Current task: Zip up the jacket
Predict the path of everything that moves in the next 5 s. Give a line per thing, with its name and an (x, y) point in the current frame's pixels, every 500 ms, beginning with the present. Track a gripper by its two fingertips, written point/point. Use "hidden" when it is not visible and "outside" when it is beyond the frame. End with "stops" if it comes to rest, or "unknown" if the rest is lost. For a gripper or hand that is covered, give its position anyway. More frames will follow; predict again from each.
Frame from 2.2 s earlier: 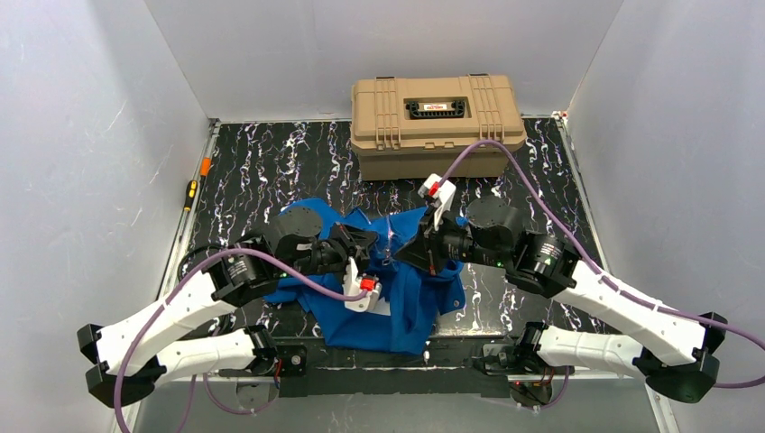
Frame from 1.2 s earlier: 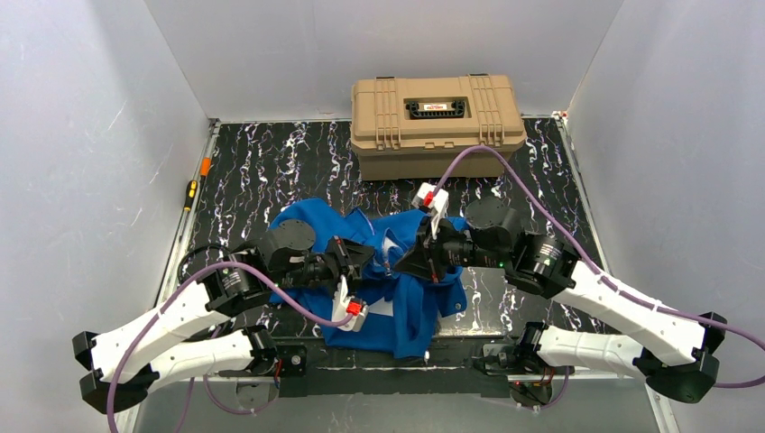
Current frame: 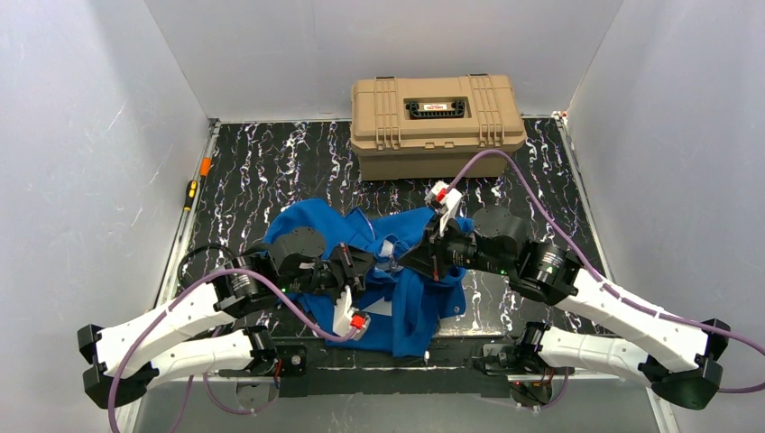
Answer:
blue jacket: (371, 274) (372, 276) (372, 276) (377, 277) (384, 279) stops
left gripper: (377, 257)/(374, 262) (378, 254)/(375, 259) (379, 251)/(375, 258) (388, 250)/(386, 262) (400, 249)/(398, 266) (413, 247)/(414, 271) (395, 241)/(395, 259) (377, 234)/(375, 247) (363, 229)/(361, 238) (367, 233)/(364, 243) (372, 236)/(368, 248)
right gripper: (397, 260)/(399, 263) (400, 266)/(402, 269) (399, 267)/(402, 270) (411, 271)/(413, 274) (424, 275)/(427, 279) (437, 279)/(441, 283) (437, 274)/(440, 280) (436, 270)/(439, 276) stops

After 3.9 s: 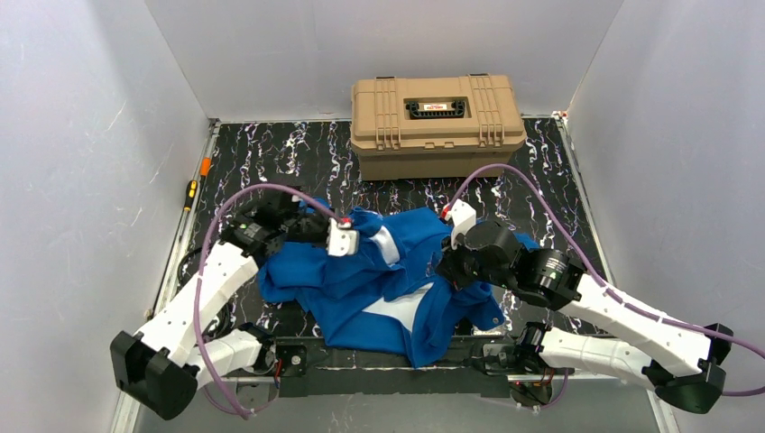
left gripper: (362, 228)/(360, 237) (367, 232)/(364, 242) (371, 235)/(367, 247) (375, 239)/(371, 252) (380, 242)/(375, 257) (384, 245)/(379, 262) (388, 249)/(383, 267) (393, 252)/(386, 272) (397, 255)/(390, 277) (401, 259)/(394, 282) (406, 262)/(398, 287)

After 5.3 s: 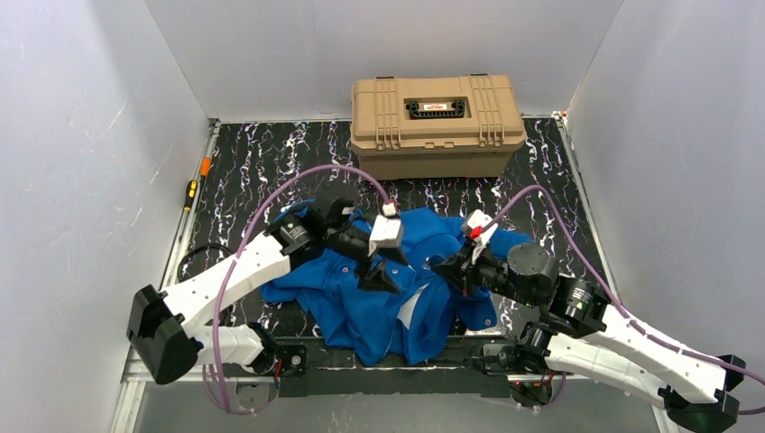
blue jacket: (387, 278) (386, 275) (385, 273) (384, 271) (383, 269) (382, 266) (381, 264) (380, 262) (379, 260) stops
left gripper: (409, 264)/(400, 291) (407, 264)/(399, 289) (406, 263)/(398, 287) (405, 262)/(397, 285) (403, 261)/(396, 284) (402, 261)/(395, 282) (400, 260)/(394, 280) (399, 259)/(393, 278) (398, 259)/(392, 276) stops
right gripper: (432, 266)/(434, 270) (430, 265)/(432, 270) (428, 264)/(430, 269) (426, 264)/(428, 268) (424, 263)/(426, 268) (422, 263)/(424, 267) (420, 262)/(422, 267) (418, 262)/(420, 266) (416, 261)/(418, 265) stops

